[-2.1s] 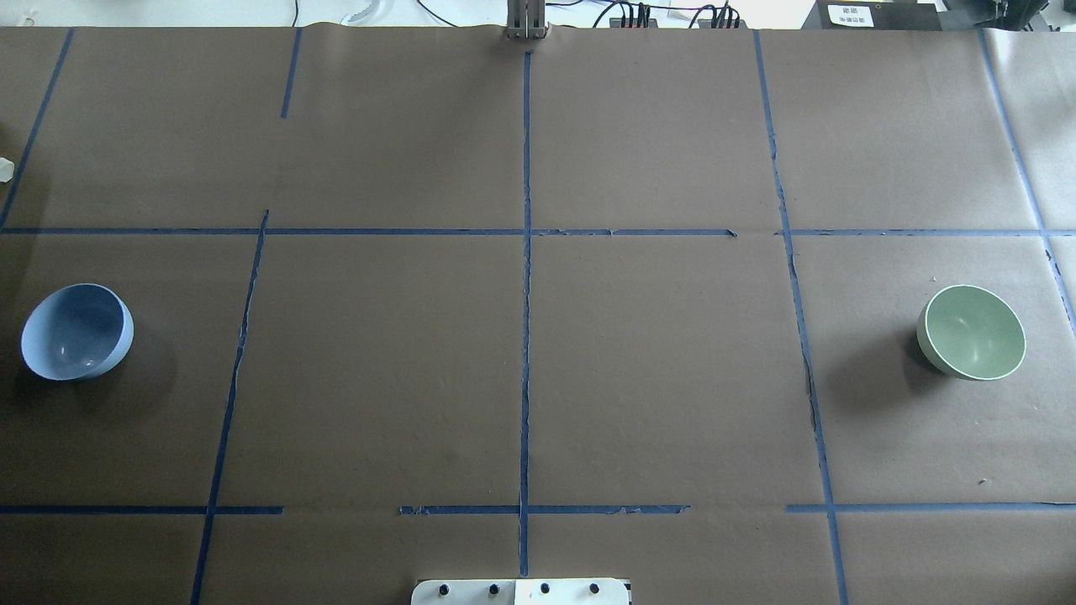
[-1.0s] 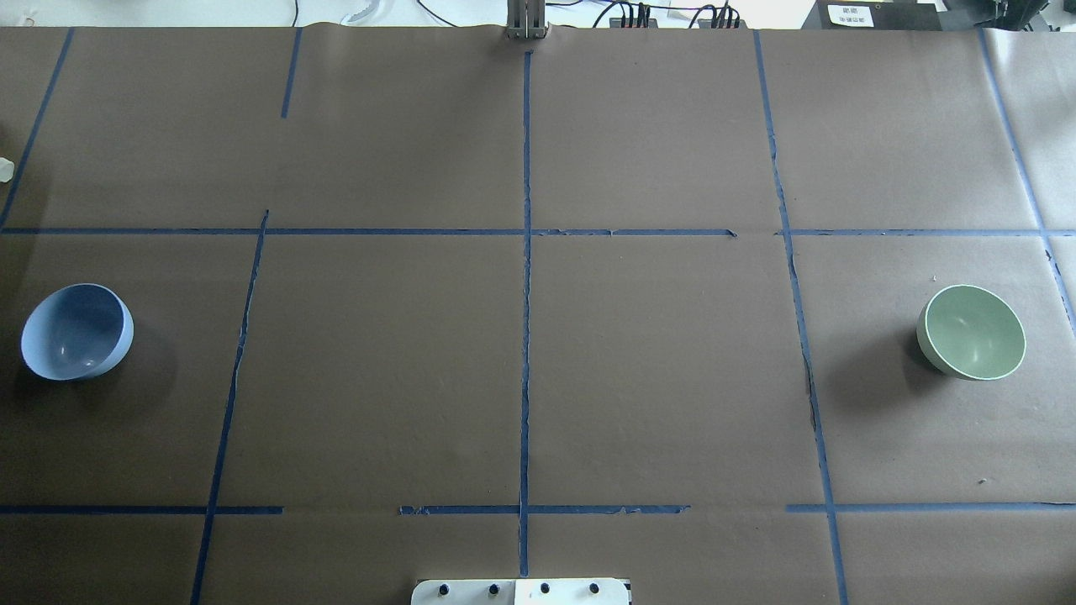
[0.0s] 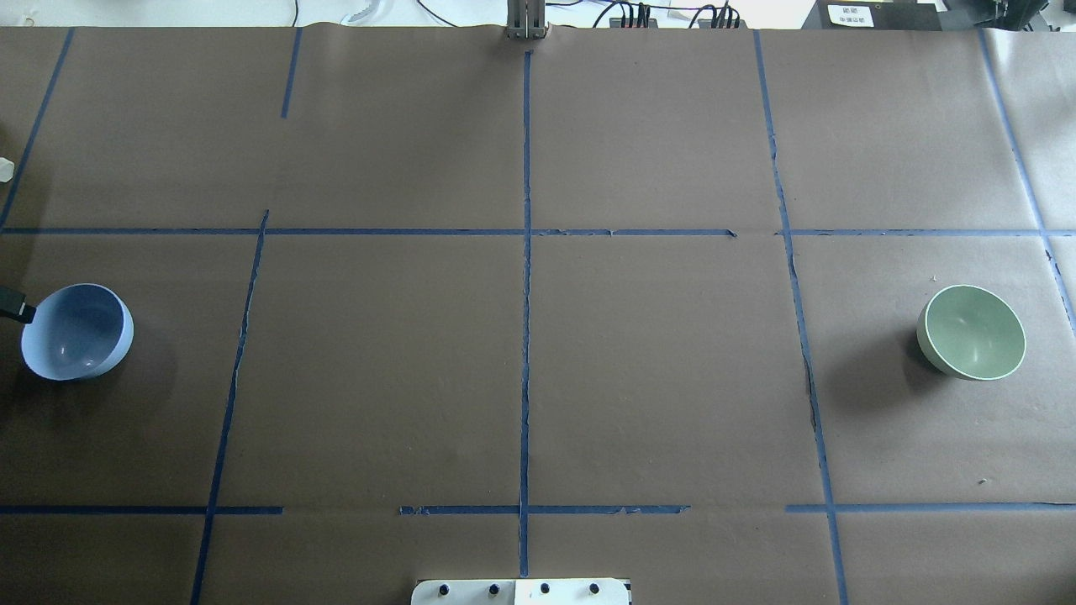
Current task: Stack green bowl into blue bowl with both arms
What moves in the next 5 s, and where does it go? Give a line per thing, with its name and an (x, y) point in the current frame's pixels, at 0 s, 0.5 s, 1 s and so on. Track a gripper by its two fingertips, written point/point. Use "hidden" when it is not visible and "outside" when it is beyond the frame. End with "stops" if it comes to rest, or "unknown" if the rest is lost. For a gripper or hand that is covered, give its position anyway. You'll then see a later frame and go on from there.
blue bowl: (77, 331) (77, 331) (99, 314) (191, 261) (382, 270) (501, 304) (517, 312) stops
robot's left gripper: outside/(42, 311) (13, 325)/(70, 325) (58, 322)/(65, 322) (152, 255)/(155, 255) (361, 272)/(364, 272) (469, 302)/(472, 301) (482, 306)/(486, 305) (410, 280)/(465, 276) (128, 198)/(193, 216) outside outside
robot's right gripper: outside outside outside outside outside outside outside outside outside outside (1057, 301)/outside

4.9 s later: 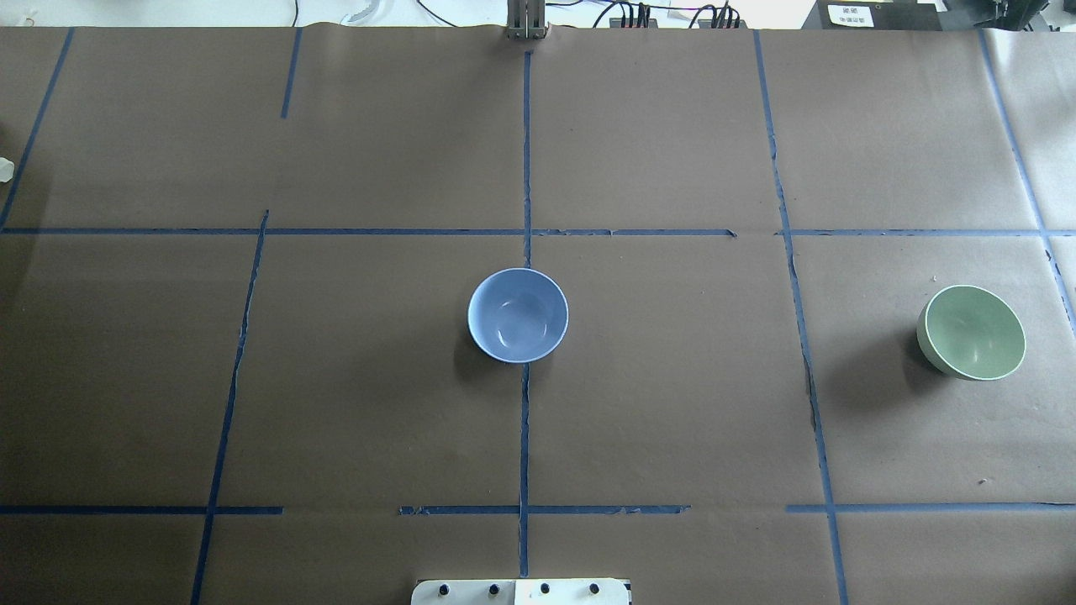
green bowl: (972, 333) (972, 333) (969, 332) (928, 316) (731, 292) (549, 285) (514, 304) (511, 301) (518, 313) stops
robot's right gripper: outside (985, 331)/(1038, 331) (980, 344)/(998, 344) (959, 327)/(963, 327) (768, 269)/(772, 271) (592, 308)/(596, 310) (556, 326)/(559, 327) (552, 322)/(555, 324) (536, 320)/(563, 330) (556, 277)/(620, 298) (757, 190)/(825, 191)

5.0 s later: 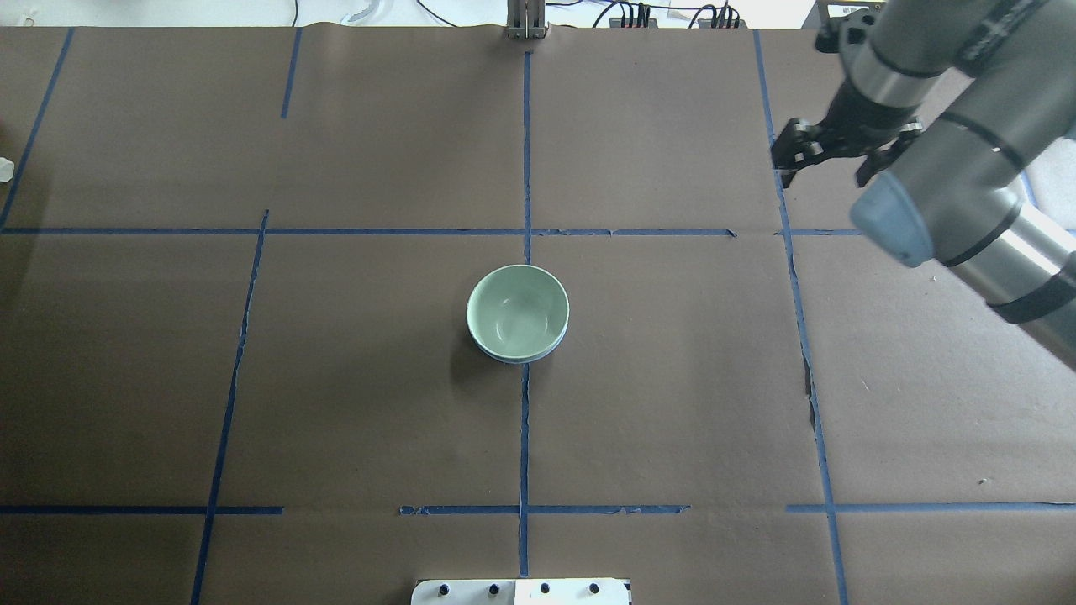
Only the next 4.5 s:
robot's right gripper: (783, 185)/(851, 184) (1043, 189)/outside outside outside stops

